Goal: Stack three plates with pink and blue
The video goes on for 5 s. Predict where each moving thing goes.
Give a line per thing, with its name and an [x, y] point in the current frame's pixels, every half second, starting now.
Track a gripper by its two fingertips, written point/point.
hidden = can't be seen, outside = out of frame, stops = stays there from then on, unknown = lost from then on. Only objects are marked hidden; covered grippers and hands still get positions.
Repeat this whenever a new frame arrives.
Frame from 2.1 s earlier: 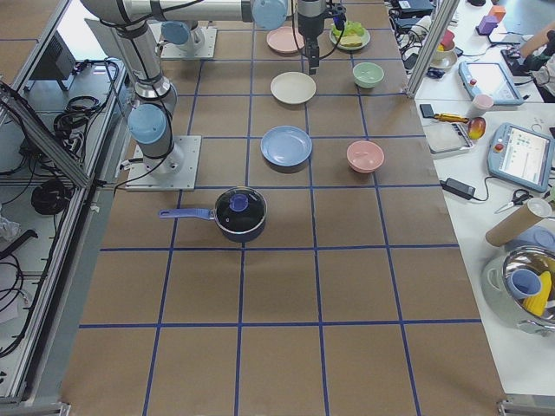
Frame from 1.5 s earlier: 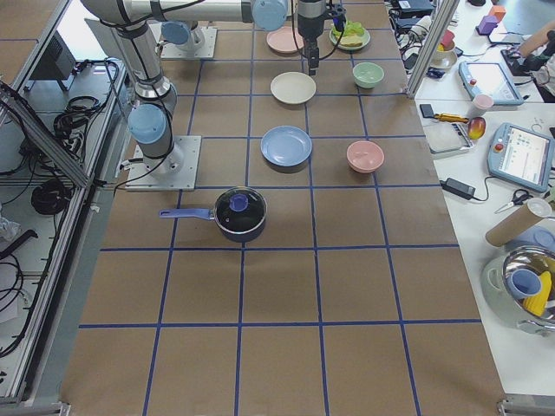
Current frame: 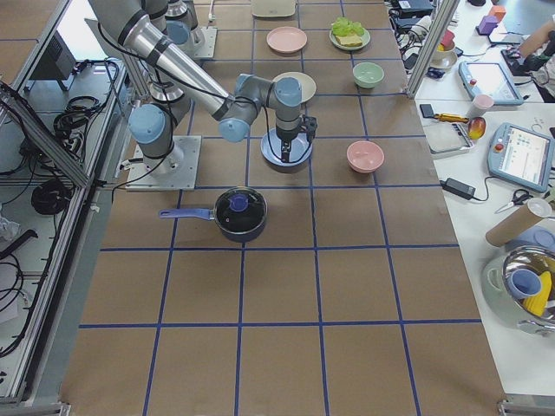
robot's left gripper: outside outside outside/[295, 1] [291, 4]/[291, 16] [285, 14]/[286, 26] [285, 21]/[286, 33] [285, 31]/[286, 42] [287, 41]/[288, 49] [288, 46]/[288, 53] [287, 49]/[287, 52] [287, 46]/[287, 47]
robot's right gripper: [288, 142]/[286, 160] [286, 149]/[285, 168] [285, 153]/[284, 169] [284, 156]/[284, 171] [284, 160]/[283, 171] [284, 163]/[284, 165] [285, 163]/[285, 164] [289, 162]/[289, 163] stops

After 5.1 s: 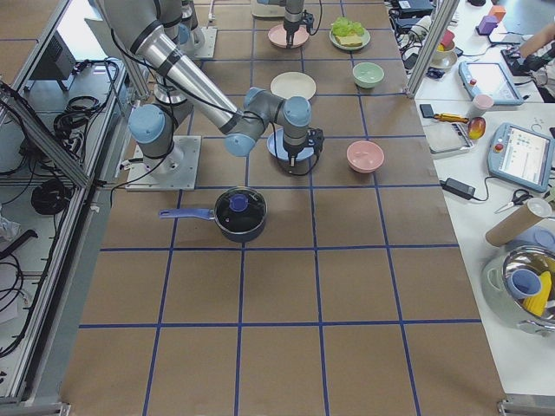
pink plate: [289, 36] [295, 33] [299, 35] [300, 47] [298, 62] [295, 75] [291, 77] stops
robot's left gripper: [288, 46]/[288, 46] [292, 41]/[292, 42] [298, 46]/[298, 46] [297, 60]/[297, 61] [296, 75]/[296, 76] [294, 89]/[294, 89] [290, 92]/[290, 92] [290, 95]/[290, 96] stops

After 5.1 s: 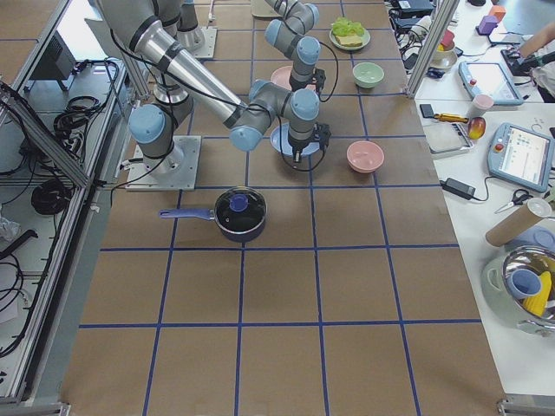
blue plate: [296, 140] [296, 134] [296, 128] [297, 122] [302, 110] [304, 99] [300, 93] [295, 86] stops
robot's left gripper: [293, 96]/[293, 97] [294, 93]/[294, 98] [298, 73]/[298, 92] [305, 41]/[305, 59] [303, 9]/[301, 25] outside/[291, 10] outside outside stops
robot's right gripper: [296, 156]/[296, 157] [296, 156]/[296, 157] [295, 149]/[295, 151] [294, 138]/[294, 139] [297, 121]/[297, 122] [298, 98]/[297, 99] [289, 90]/[289, 90] [288, 92]/[288, 93] [286, 92]/[286, 93] [290, 88]/[288, 94] [316, 73]/[316, 87]

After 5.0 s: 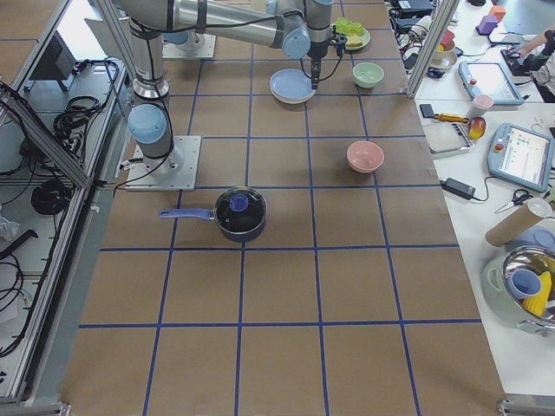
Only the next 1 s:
robot's right gripper: [315, 74]/[314, 88] [324, 59]/[325, 74] [317, 51]/[318, 68]

